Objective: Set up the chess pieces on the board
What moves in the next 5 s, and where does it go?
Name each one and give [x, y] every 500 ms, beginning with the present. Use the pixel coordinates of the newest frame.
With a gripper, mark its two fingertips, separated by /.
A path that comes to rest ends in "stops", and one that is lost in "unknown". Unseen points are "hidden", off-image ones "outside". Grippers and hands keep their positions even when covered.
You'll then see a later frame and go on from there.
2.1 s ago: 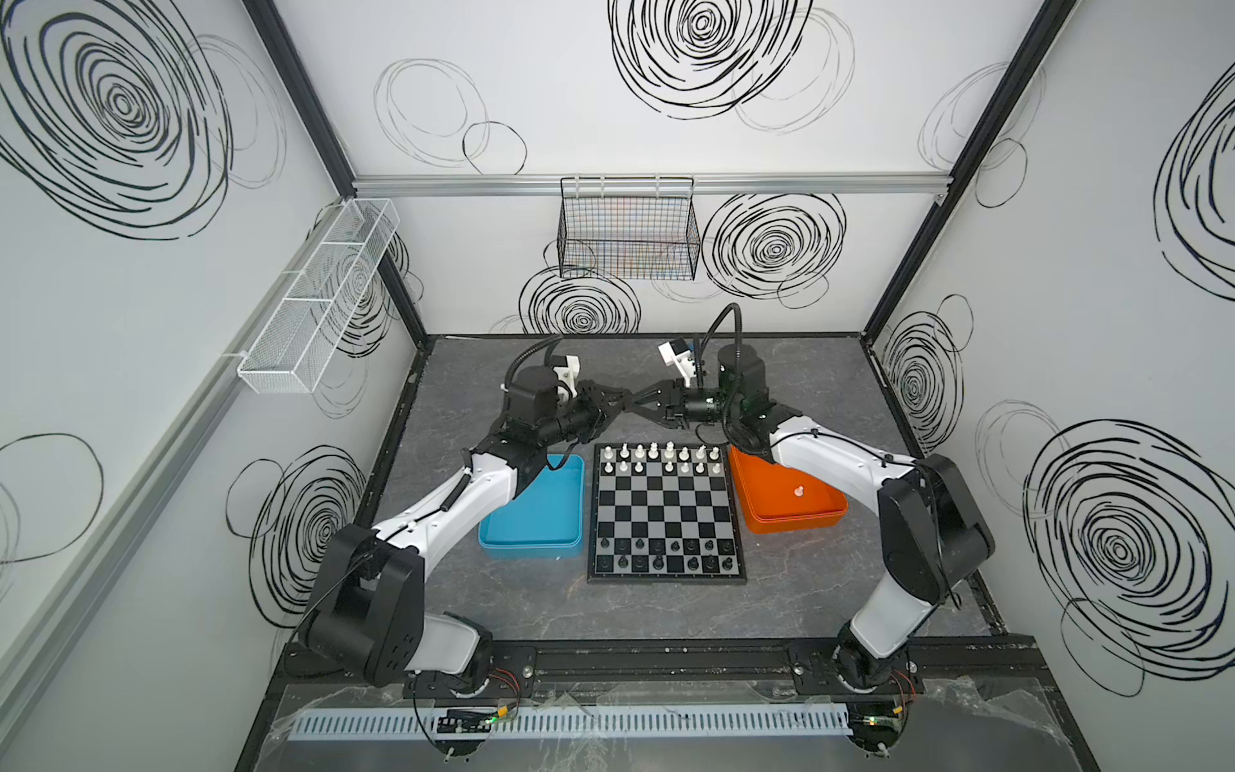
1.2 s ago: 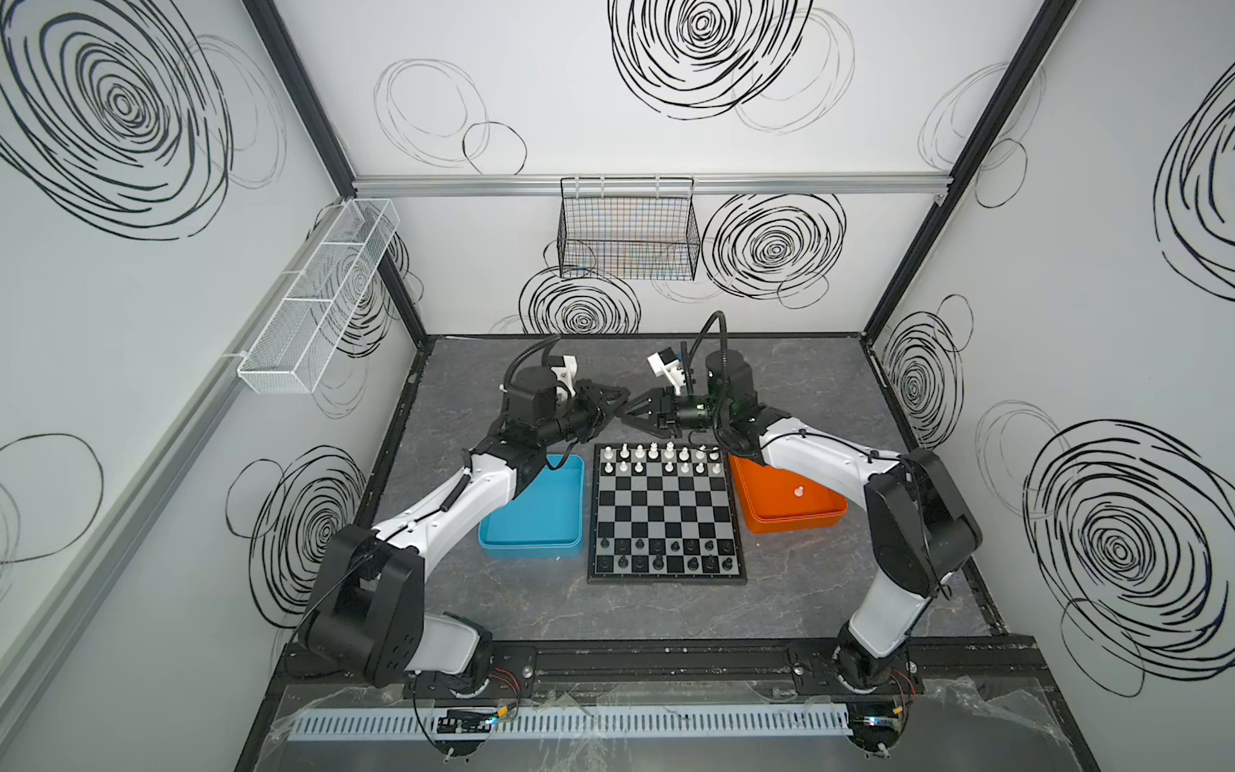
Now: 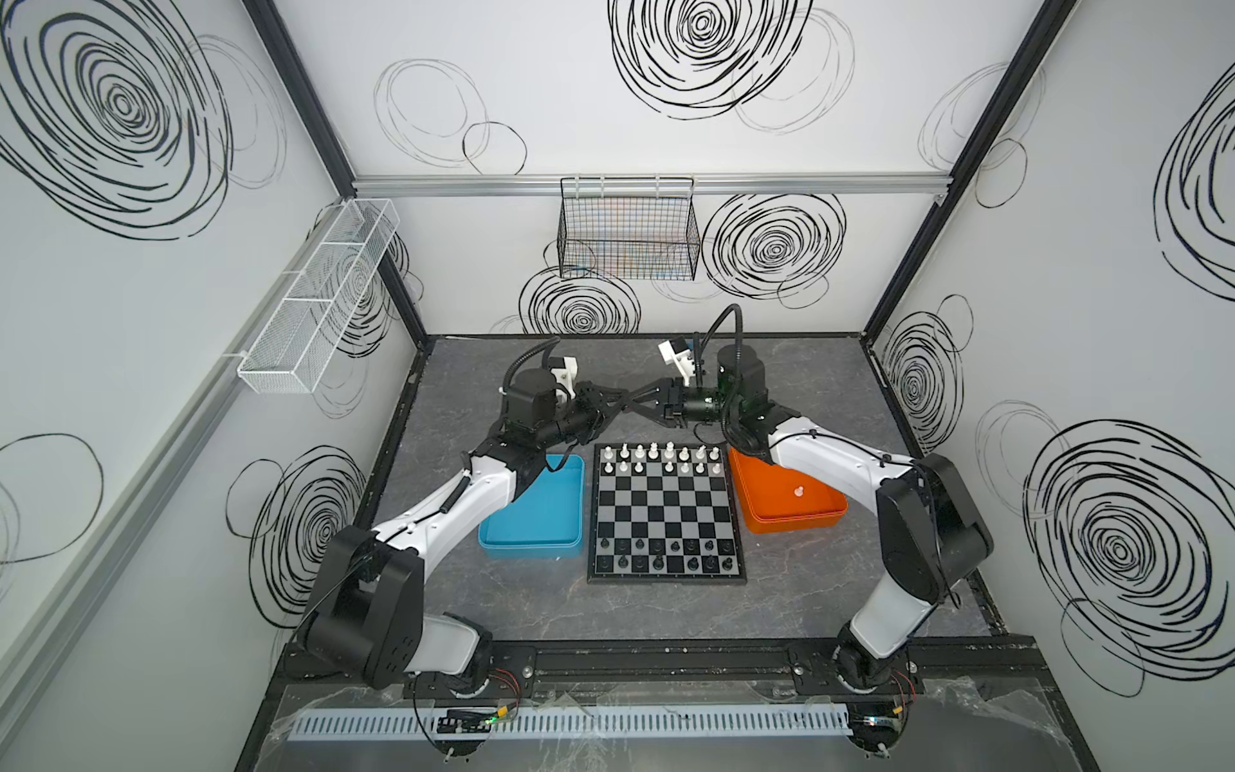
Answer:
robot's left gripper: [628, 397]/[629, 394] [627, 398]/[629, 394] [627, 398]/[629, 395] [624, 399]/[626, 395] [623, 404]/[628, 395] [623, 407]/[630, 395] [621, 413]/[630, 398] [605, 414]/[619, 401] [593, 429]/[610, 423] [577, 442]/[597, 443] [593, 457]/[612, 466]
robot's right gripper: [623, 400]/[627, 405] [622, 402]/[626, 408] [622, 405]/[626, 409] [621, 409]/[623, 412] [621, 413]/[623, 416] [622, 418]/[624, 420] [626, 421]/[629, 424] [636, 428]/[638, 430] [653, 443]/[657, 443] [664, 448]/[671, 448] [677, 440]/[684, 440]

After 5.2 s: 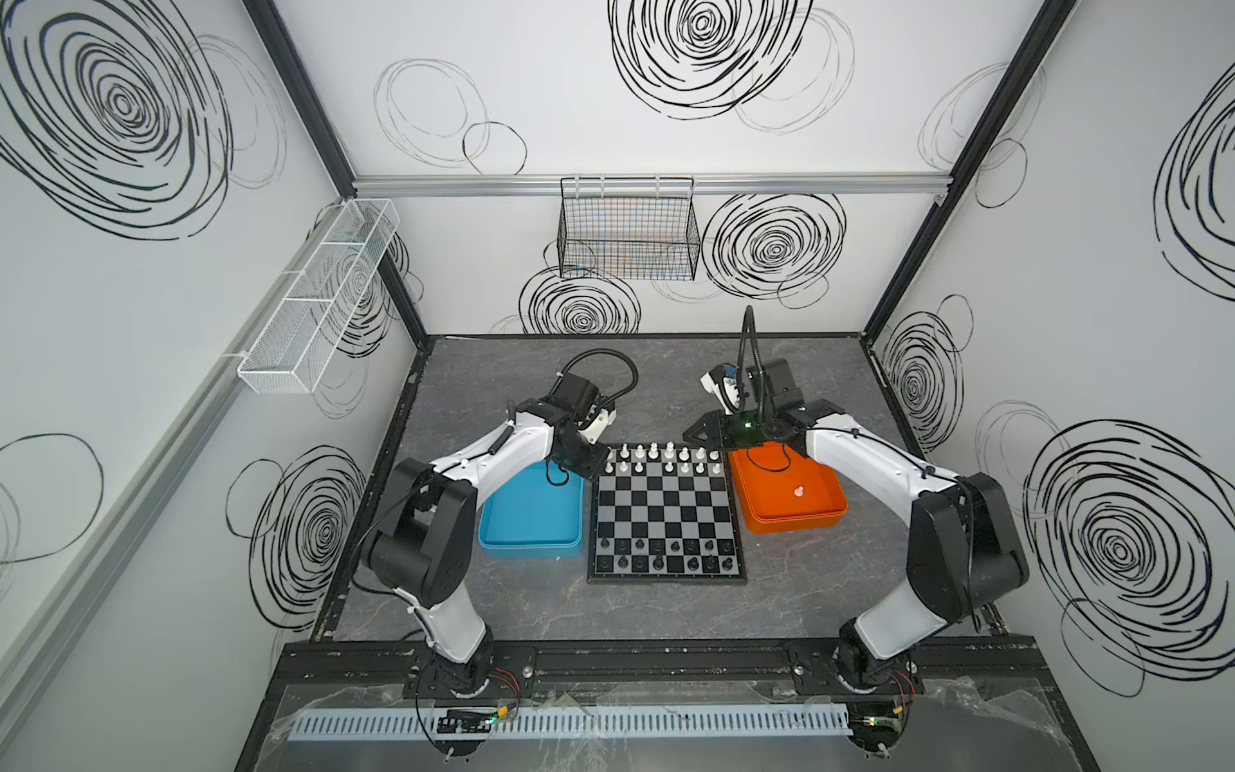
robot's left gripper: [589, 457]/[608, 466] [597, 456]/[614, 468] [596, 461]/[611, 473] [585, 456]/[600, 466] [583, 454]/[598, 464] [585, 452]/[599, 460] [591, 451]/[598, 456] [588, 452]/[595, 456] [587, 430]/[595, 434] [623, 432]/[629, 436] [640, 428]/[645, 433]
robot's right gripper: [683, 437]/[690, 438] [687, 437]/[694, 437] [690, 437]/[697, 438] [693, 437]/[700, 438] [693, 437]/[701, 438] [694, 438]/[701, 438] [694, 437]/[701, 438] [694, 437]/[701, 438] [693, 416]/[703, 417] [676, 402]/[688, 405] [647, 411]/[658, 416]

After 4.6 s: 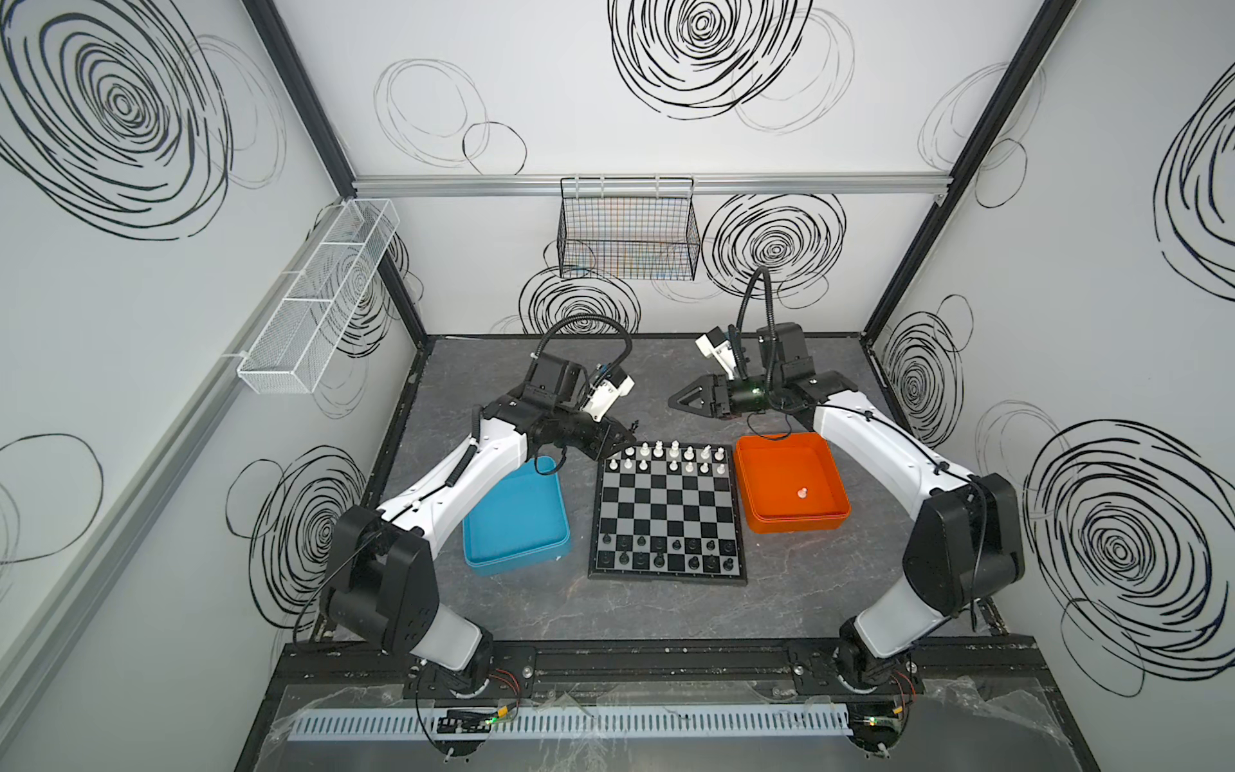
black chess pawn: [635, 427] [641, 423] [643, 422] [643, 419] [643, 418] [643, 417] [643, 415] [652, 411] [670, 427] [682, 476] [690, 521]
robot's left gripper: [630, 435]/[636, 439] [641, 427]/[647, 432] [641, 424]/[647, 429] [641, 420]/[647, 425] [641, 419]/[647, 424] [640, 418]/[647, 423] [639, 416]/[649, 423] [632, 411]/[655, 428] [588, 388]/[622, 408] [565, 408]/[604, 420] [555, 429]/[595, 439]
robot's right gripper: [669, 403]/[679, 406] [645, 413]/[655, 418] [641, 411]/[647, 415] [640, 414]/[645, 419] [639, 411]/[642, 414] [639, 413]/[641, 415] [640, 412]/[641, 413] [652, 399]/[654, 400] [682, 408]/[686, 408] [689, 470]/[694, 468] [692, 520]/[697, 518]

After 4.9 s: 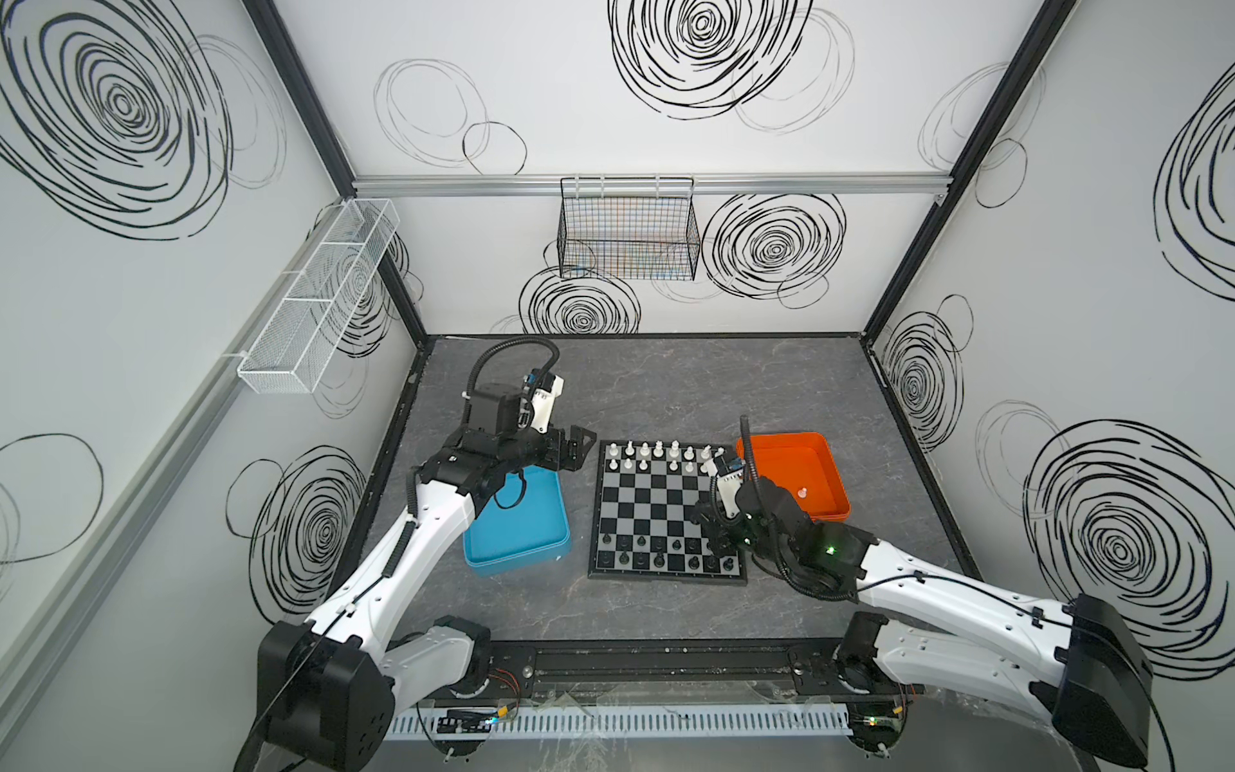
black chess pawn: [691, 515] [687, 542] [682, 548] stops
robot's right gripper: [694, 513]/[700, 510] [686, 534]/[691, 532] [680, 551]/[685, 548] [675, 555]/[680, 553] [676, 557]/[683, 554] [676, 558]/[684, 555] [675, 557]/[683, 554] [673, 557]/[684, 553] [672, 558]/[685, 553] [668, 559]/[681, 554] [673, 535]/[690, 530]

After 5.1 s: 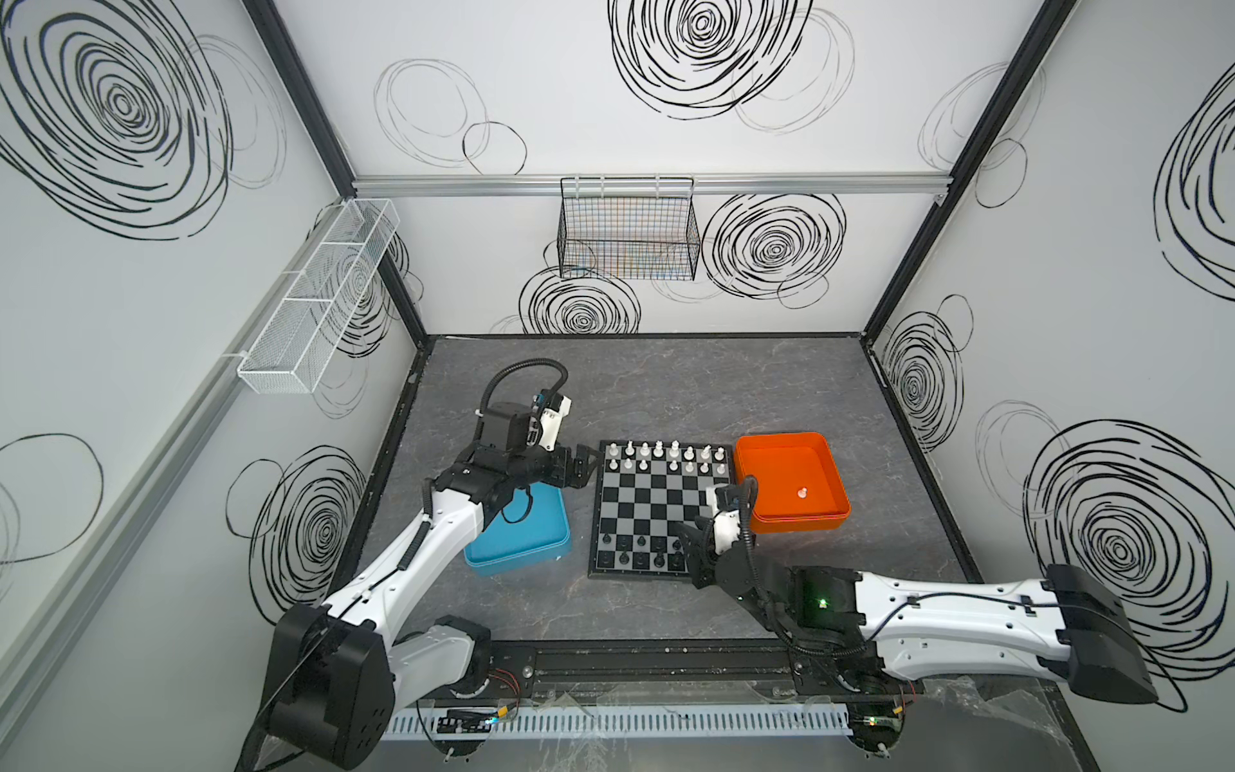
robot's left gripper: [564, 444]/[602, 455] [563, 422]/[603, 428] [582, 367]/[626, 370] [589, 388]/[631, 391] [587, 399]/[629, 403] [589, 401]/[630, 404] [590, 401]/[630, 404] [590, 401]/[630, 405] [591, 402]/[631, 405] [587, 403]/[627, 406] [538, 395]/[579, 391]
robot's right gripper: [677, 527]/[695, 521] [746, 422]/[797, 429] [800, 407]/[843, 419] [794, 452]/[822, 458] [794, 486]/[816, 491] [791, 481]/[809, 486] [794, 489]/[810, 493] [796, 488]/[807, 491] [799, 490]/[805, 492] [799, 484]/[803, 485] [771, 443]/[775, 444]

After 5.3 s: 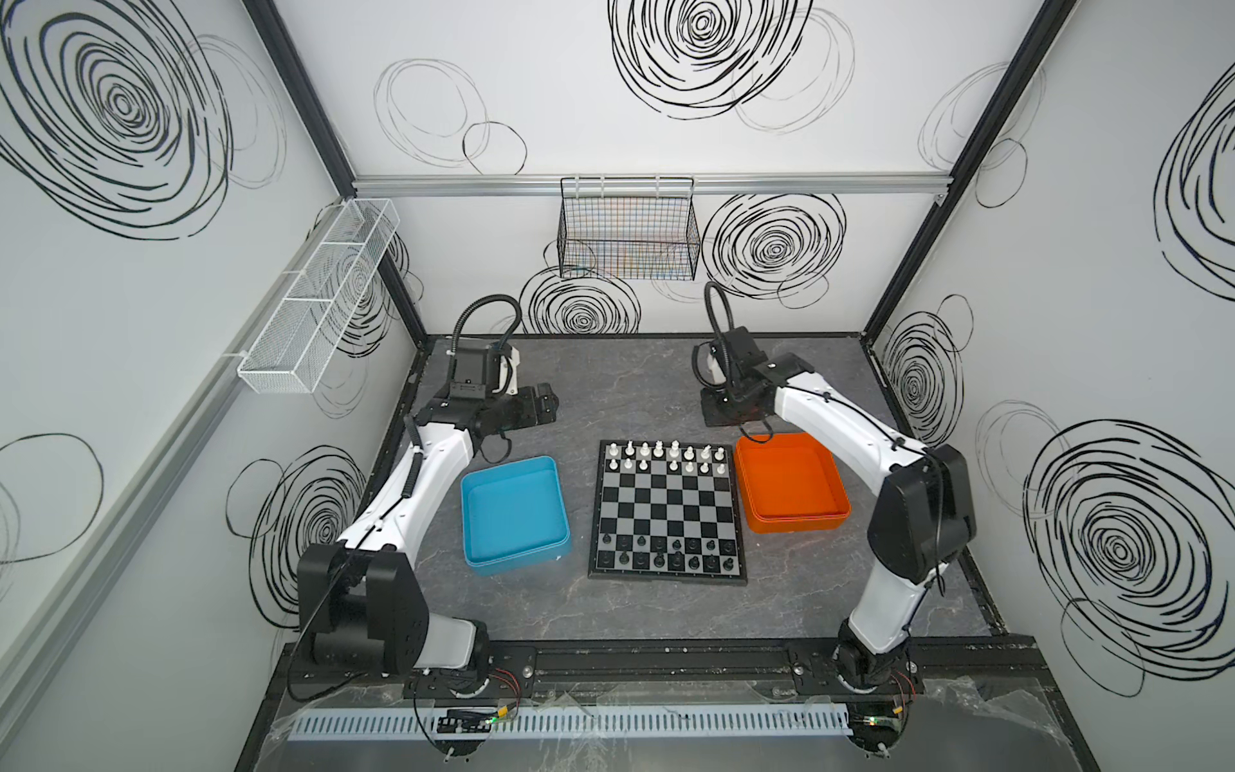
robot's left gripper: [515, 407]/[556, 399] [495, 430]/[535, 416] [500, 432]/[539, 419] [502, 432]/[540, 418] [503, 434]/[541, 420] [504, 435]/[542, 421] [505, 435]/[543, 422] [505, 434]/[543, 421] [504, 432]/[542, 418] [483, 367]/[525, 358] [471, 382]/[515, 379]
robot's right gripper: [711, 416]/[715, 416] [656, 440]/[660, 440] [655, 454]/[659, 453] [654, 459]/[658, 458] [656, 462]/[660, 461] [655, 463]/[662, 461] [654, 463]/[663, 461] [650, 460]/[663, 456] [647, 431]/[670, 425] [707, 379]/[754, 378] [782, 379]/[834, 385]

